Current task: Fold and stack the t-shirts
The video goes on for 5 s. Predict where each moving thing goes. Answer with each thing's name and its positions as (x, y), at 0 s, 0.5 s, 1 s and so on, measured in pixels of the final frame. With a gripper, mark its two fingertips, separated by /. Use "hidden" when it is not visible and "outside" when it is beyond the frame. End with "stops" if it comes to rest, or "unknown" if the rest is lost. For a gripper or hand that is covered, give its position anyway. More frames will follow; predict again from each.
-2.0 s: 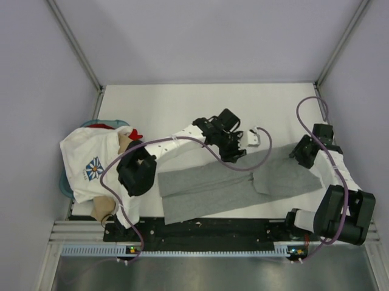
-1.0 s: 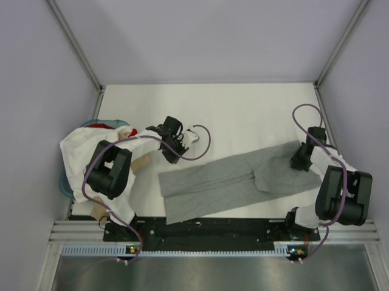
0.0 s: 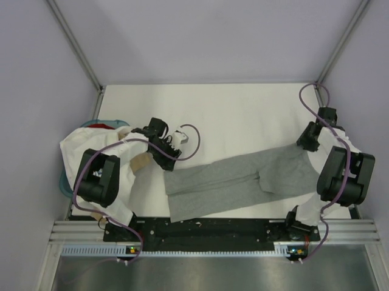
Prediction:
grey t-shirt: (243, 182) (246, 175) (247, 166) (247, 165) (247, 164) (245, 154) (244, 149) stops
robot's left gripper: (167, 163)/(173, 170) (169, 169)/(169, 169) (167, 170)/(167, 170) (164, 166)/(166, 168) (175, 168)/(176, 171) (182, 196)/(182, 200) (189, 180)/(189, 185) (192, 177)/(193, 183) (198, 183)/(195, 194) (199, 188)/(193, 197) (198, 189)/(195, 194)
robot's right gripper: (300, 144)/(304, 147) (295, 130)/(295, 130) (284, 110)/(292, 114) (306, 127)/(309, 128) (303, 147)/(303, 147) (276, 109)/(277, 110) (272, 103)/(272, 103) (257, 130)/(257, 130) (235, 129)/(243, 122) (240, 213)/(233, 196) (243, 218)/(237, 209)

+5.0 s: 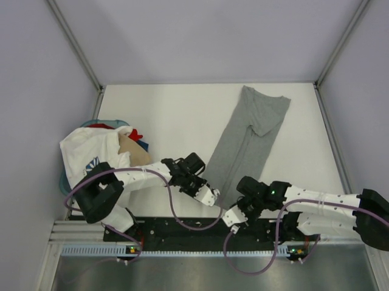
grey t-shirt: (245, 149) (249, 144) (252, 138) (253, 134) (253, 133) (253, 133) (253, 133) (253, 133) (254, 133) (255, 135) (248, 148)
robot's left gripper: (198, 190)/(196, 194) (204, 180)/(204, 180) (222, 149)/(222, 149) (228, 134)/(228, 134) (228, 132)/(228, 132) (227, 126)/(228, 129) (228, 108)/(231, 115) (219, 149)/(216, 158) (217, 154)/(214, 163) (218, 158)/(218, 158) (205, 169)/(205, 169)
robot's right gripper: (243, 217)/(238, 210) (241, 200)/(241, 200) (257, 163)/(257, 163) (264, 146)/(264, 146) (266, 145)/(266, 145) (266, 143)/(268, 140) (271, 128)/(278, 121) (253, 174)/(255, 161) (254, 180)/(254, 168) (256, 176)/(256, 176) (251, 187)/(251, 187)

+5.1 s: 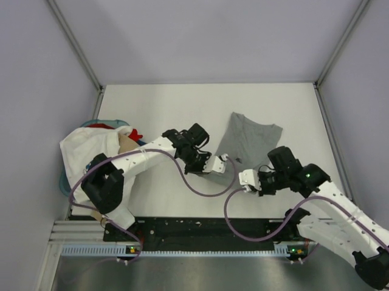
grey t-shirt: (245, 152) (239, 167) (241, 161) (248, 151) (251, 145) (245, 144) (238, 165) (230, 179) (231, 182) (238, 180) (245, 176)
robot's left gripper: (202, 176)/(202, 176) (201, 179)/(201, 179) (219, 140)/(219, 140) (232, 126)/(232, 126) (234, 123)/(234, 123) (212, 137)/(212, 137) (196, 160)/(196, 160) (191, 168)/(191, 168) (202, 160)/(202, 160) (223, 147)/(223, 147) (236, 144)/(236, 144)
robot's right gripper: (251, 189)/(251, 189) (250, 197)/(250, 197) (260, 163)/(260, 163) (277, 144)/(277, 144) (275, 137)/(275, 137) (261, 158)/(261, 158) (254, 177)/(254, 177) (244, 183)/(244, 183) (248, 178)/(248, 178) (268, 171)/(268, 171) (277, 169)/(277, 169)

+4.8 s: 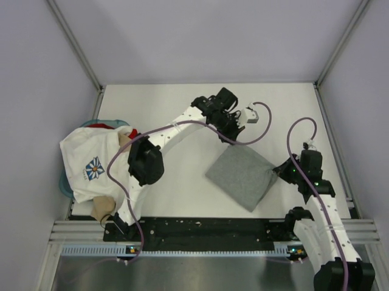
grey t-shirt: (242, 176) (250, 175) (250, 175) (250, 175) (249, 169) (248, 167) (248, 167) (256, 159) (277, 139) (280, 130) (280, 130)
robot's left gripper: (234, 144)/(234, 144) (238, 146)/(238, 146) (236, 128)/(241, 135) (248, 145)/(250, 147) (238, 142)/(241, 143) (234, 130)/(239, 135) (218, 151)/(223, 157) (219, 137)/(224, 143) (205, 128)/(212, 133) stops
robot's right gripper: (276, 170)/(276, 170) (281, 166)/(283, 167) (294, 148)/(300, 151) (274, 171)/(274, 171) (286, 171)/(287, 171) (278, 154)/(290, 164) (274, 160)/(277, 162) (282, 152)/(282, 152) (307, 141)/(307, 141) (305, 129)/(305, 129) (319, 122)/(323, 127)

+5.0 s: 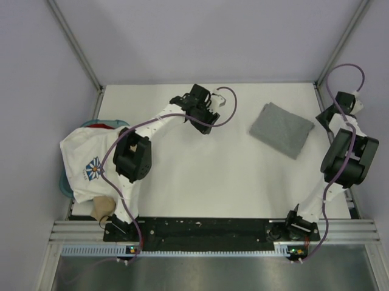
grey t-shirt: (280, 130) (280, 130) (280, 130) (279, 131) (279, 129) (277, 124) (277, 117) (279, 120) stops
robot's left gripper: (202, 126)/(209, 132) (198, 128)/(204, 135) (183, 140)/(189, 148) (177, 139)/(184, 147) (177, 139)/(184, 147) (177, 140)/(184, 147) (176, 139)/(183, 147) (175, 138)/(182, 146) (159, 130)/(169, 140) (142, 147)/(159, 157) (143, 149)/(161, 158)
robot's right gripper: (320, 121)/(324, 126) (296, 126)/(298, 127) (260, 123)/(260, 123) (256, 134)/(256, 134) (291, 134)/(291, 134) (289, 138)/(289, 138) (291, 131)/(291, 131) (298, 130)/(298, 130) (265, 117)/(277, 119) (256, 147)/(274, 146) (265, 141)/(286, 142)

